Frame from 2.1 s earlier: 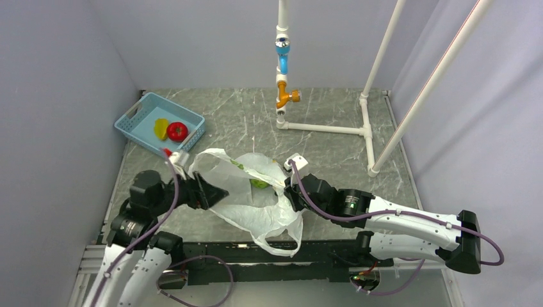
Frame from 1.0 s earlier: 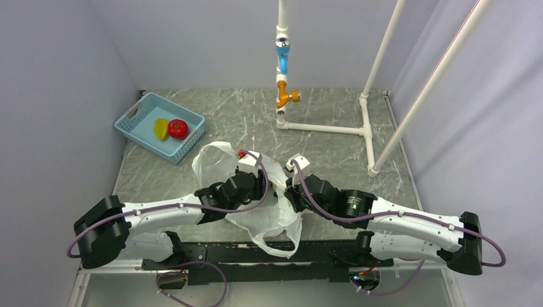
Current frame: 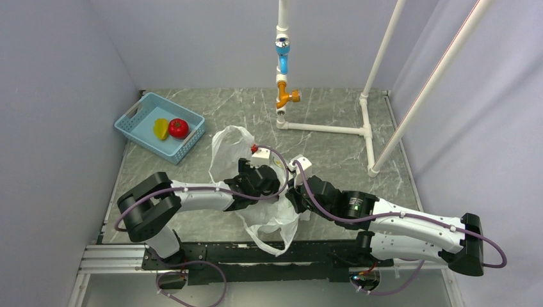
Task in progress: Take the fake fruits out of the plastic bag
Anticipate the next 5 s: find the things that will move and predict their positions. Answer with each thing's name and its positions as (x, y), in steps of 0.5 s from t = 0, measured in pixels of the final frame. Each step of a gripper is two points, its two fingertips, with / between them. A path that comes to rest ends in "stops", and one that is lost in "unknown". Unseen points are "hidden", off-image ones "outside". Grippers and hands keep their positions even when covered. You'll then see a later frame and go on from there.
white plastic bag: (257, 188) (255, 193) (252, 200) (250, 204) stops
green fake fruit: hidden hidden hidden (248, 191) (230, 170) (196, 128) (165, 133) (166, 137) (170, 142) (173, 144) (174, 144)
robot's left gripper: (252, 172)/(275, 175) (251, 173)/(267, 175) (247, 180)/(263, 184) (241, 196)/(253, 202) (228, 173)/(242, 180) (168, 115)/(188, 112) (153, 135)/(169, 128) (159, 142)/(172, 133) (159, 144)/(174, 134) (159, 145)/(175, 134) (168, 143)/(185, 135)

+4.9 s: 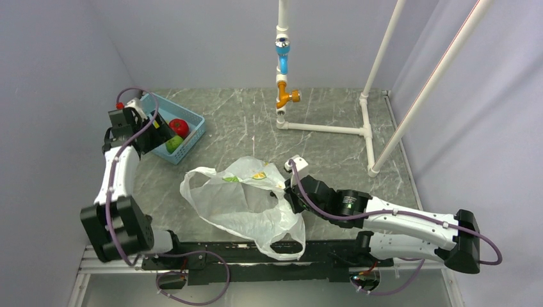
white plastic bag: (248, 205) (254, 204) (262, 205) (261, 205) (255, 205) (243, 204) (231, 206) (242, 204) (253, 198) (253, 200) (253, 205)
dark fake grape bunch: (274, 192) (276, 191) (278, 189) (278, 189) (276, 189) hidden hidden hidden hidden hidden (258, 194)
robot's left gripper: (160, 143)/(176, 133) (181, 167)/(198, 163) (212, 191)/(223, 192) (237, 160)/(252, 167) (254, 207)/(269, 215) (239, 208)/(252, 210) (235, 209)/(249, 210) (251, 202)/(268, 204) (255, 204)/(273, 206) (260, 204)/(265, 204) (258, 194)/(262, 194)
robot's right gripper: (285, 195)/(285, 195) (295, 188)/(295, 188) (297, 187)/(297, 187) (295, 188)/(295, 188) (288, 188)/(289, 187) (273, 196)/(273, 196) (256, 204)/(256, 204) (273, 209)/(273, 209) (276, 208)/(276, 208) stops

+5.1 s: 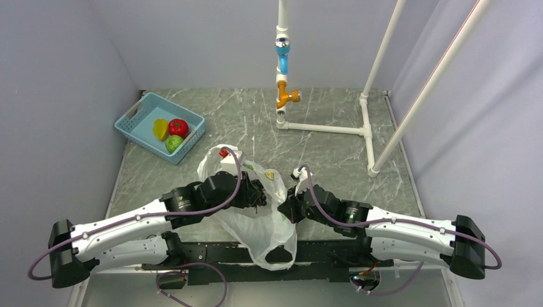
white plastic bag: (253, 206) (258, 206) (278, 184) (289, 180) (294, 174) (295, 173) (295, 174) (293, 176) (293, 175) (297, 173) (301, 171)
dark fake grape bunch: (258, 194) (260, 192) (245, 161) (195, 135) (168, 135) (155, 127) (153, 123) (153, 132) (157, 142) (157, 142) hidden
robot's left gripper: (256, 192)/(260, 193) (259, 192)/(262, 193) (244, 161)/(247, 163) (195, 126)/(200, 126) (164, 137)/(167, 136) (160, 117)/(162, 115) (152, 120)/(154, 118) (150, 128)/(155, 122) (146, 130)/(158, 118) (170, 117)/(186, 110) (195, 120)/(218, 124)
robot's right gripper: (278, 207)/(278, 207) (285, 197)/(285, 197) (306, 185)/(306, 185) (320, 183)/(320, 183) (321, 182)/(321, 182) (318, 183)/(318, 183) (317, 184)/(317, 184) (316, 185)/(316, 185) (319, 184)/(319, 184) (324, 177)/(330, 178) (323, 163)/(347, 163)

